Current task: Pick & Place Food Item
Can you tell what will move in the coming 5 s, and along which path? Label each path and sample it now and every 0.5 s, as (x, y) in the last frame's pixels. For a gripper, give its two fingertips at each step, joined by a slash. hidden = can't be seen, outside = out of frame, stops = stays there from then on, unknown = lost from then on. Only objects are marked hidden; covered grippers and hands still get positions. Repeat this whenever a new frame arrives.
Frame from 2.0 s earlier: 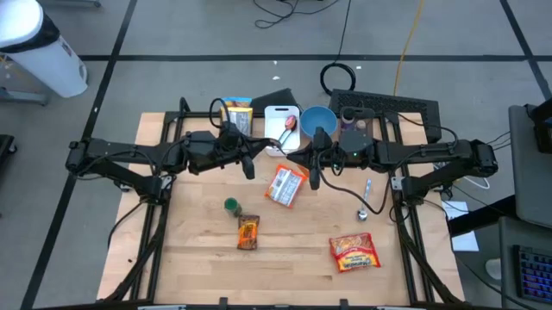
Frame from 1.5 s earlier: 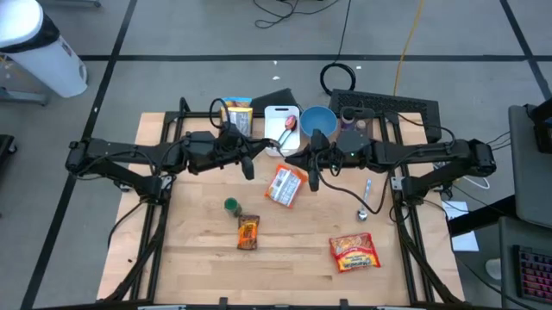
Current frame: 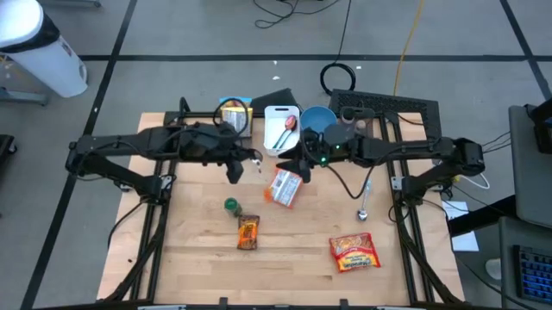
orange-handled spoon: (262, 180) (261, 196) (269, 199) (270, 197) (271, 195) (273, 193) (278, 172) (277, 162) (276, 155) stops
robot's left gripper: (255, 153)/(255, 153) (260, 167)/(260, 168) (268, 170)/(268, 170) (267, 168)/(268, 169) (267, 166)/(268, 167) (264, 165)/(267, 170) (260, 162)/(264, 170) (272, 152)/(277, 160) (274, 154)/(279, 163) (277, 160)/(281, 168) (279, 163)/(280, 165)
robot's right gripper: (277, 166)/(279, 158) (268, 168)/(269, 161) (269, 170)/(270, 163) (269, 168)/(270, 164) (270, 165)/(270, 165) (269, 163)/(269, 163) (279, 143)/(279, 143) (283, 128)/(283, 128) (285, 121)/(285, 121) stops

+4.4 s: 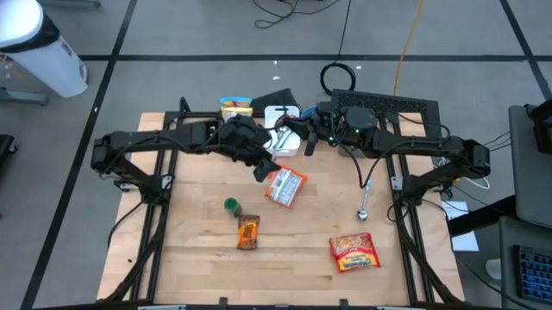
orange-handled spoon: (276, 154) (276, 154) (276, 155) (275, 150) (272, 137) (270, 124) (271, 115) (277, 110) (280, 115) (282, 122) (283, 128)
robot's left gripper: (277, 159)/(282, 168) (278, 163)/(280, 165) (279, 166)/(279, 166) (279, 166)/(279, 166) (279, 162)/(279, 163) (277, 150)/(277, 151) (269, 124)/(269, 124) (276, 123)/(276, 123) (278, 127)/(278, 128) (281, 133)/(281, 133) (279, 136)/(279, 136)
robot's right gripper: (285, 121)/(285, 121) (285, 122)/(285, 122) (284, 122)/(284, 122) (284, 123)/(285, 121) (287, 124)/(289, 116) (310, 123)/(314, 113) (318, 140)/(320, 134) (320, 139)/(323, 136) (320, 139)/(324, 136) (319, 141)/(324, 138) (319, 144)/(323, 141)

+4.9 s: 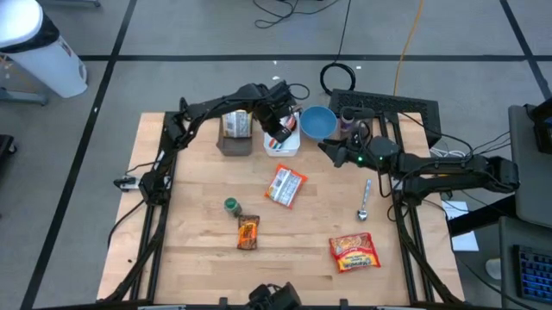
robot's left gripper: (279, 137)/(279, 138) (276, 138)/(276, 139) (273, 137)/(273, 138) (273, 137)/(273, 138) (270, 142)/(271, 142) (267, 145)/(267, 145) (269, 140)/(273, 142) (275, 112)/(281, 115) (255, 83)/(259, 90) (223, 116)/(227, 125) (261, 174)/(265, 180)
robot's right gripper: (319, 144)/(323, 141) (319, 144)/(324, 141) (319, 144)/(325, 141) (320, 143)/(326, 141) (320, 143)/(326, 141) (320, 143)/(326, 141) (320, 143)/(326, 141) (320, 144)/(326, 141) (320, 144)/(326, 142) (319, 150)/(325, 148) (317, 171)/(321, 167)

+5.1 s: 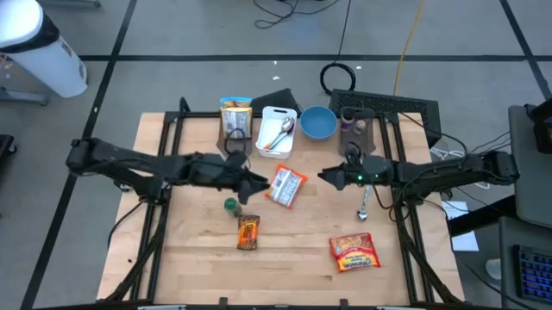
robot's left gripper: (269, 180)/(271, 186) (284, 170)/(286, 176) (274, 170)/(273, 176) (227, 179)/(226, 187) (208, 189)/(208, 198) (213, 207)/(214, 217) (210, 205)/(214, 214) (210, 200)/(216, 204) (211, 202)/(217, 206) (215, 203)/(224, 210) (211, 210)/(219, 225)
robot's right gripper: (318, 174)/(322, 171) (328, 169)/(328, 168) (328, 149)/(328, 144) (279, 168)/(282, 159) (257, 194)/(261, 184) (257, 203)/(261, 191) (258, 208)/(261, 195) (260, 219)/(261, 207) (262, 224)/(262, 213) (261, 224)/(262, 212) (260, 216)/(261, 205)

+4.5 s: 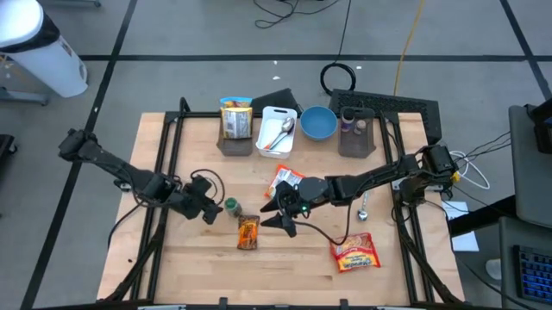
green-capped spice bottle: (233, 208) (233, 208) (233, 208) (233, 208) (233, 208) (233, 208) (233, 207) (233, 206) (234, 204) (235, 201) (244, 200)
robot's left gripper: (215, 203)/(224, 210) (211, 210)/(219, 225) (210, 202)/(221, 217) (219, 208)/(229, 222) (223, 207)/(236, 220) (229, 203)/(243, 215) (230, 201)/(244, 212) (233, 201)/(245, 211) (235, 204)/(242, 210) (241, 211)/(245, 218) (245, 203)/(246, 210)
robot's right gripper: (261, 224)/(262, 212) (260, 216)/(261, 205) (258, 207)/(260, 196) (257, 203)/(260, 192) (257, 201)/(260, 191) (258, 202)/(262, 192) (258, 202)/(262, 192) (258, 202)/(262, 192) (259, 202)/(262, 192) (259, 202)/(262, 192) (254, 202)/(254, 191)

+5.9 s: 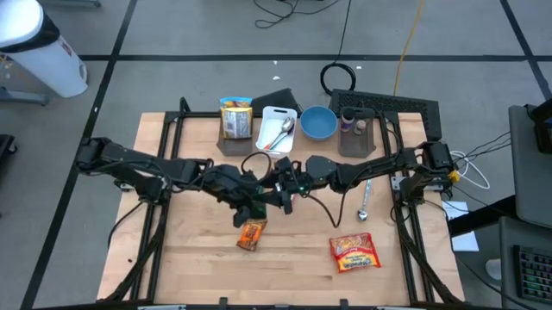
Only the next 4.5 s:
green-capped spice bottle: (259, 198) (259, 197) (260, 197) (259, 197) (264, 189) (277, 171) (290, 153) (310, 140) (340, 135) (351, 136)
robot's left gripper: (265, 208)/(266, 217) (265, 207)/(266, 216) (264, 207)/(265, 216) (264, 207)/(265, 217) (265, 203)/(267, 216) (258, 195)/(259, 206) (247, 168)/(248, 181) (229, 153)/(234, 165) stops
robot's right gripper: (254, 196)/(253, 186) (254, 199)/(253, 188) (254, 198)/(253, 189) (254, 197)/(253, 189) (254, 196)/(253, 188) (261, 183)/(261, 174) (275, 161)/(277, 153) (308, 130)/(315, 121) (334, 129)/(343, 123) (351, 128)/(361, 125)

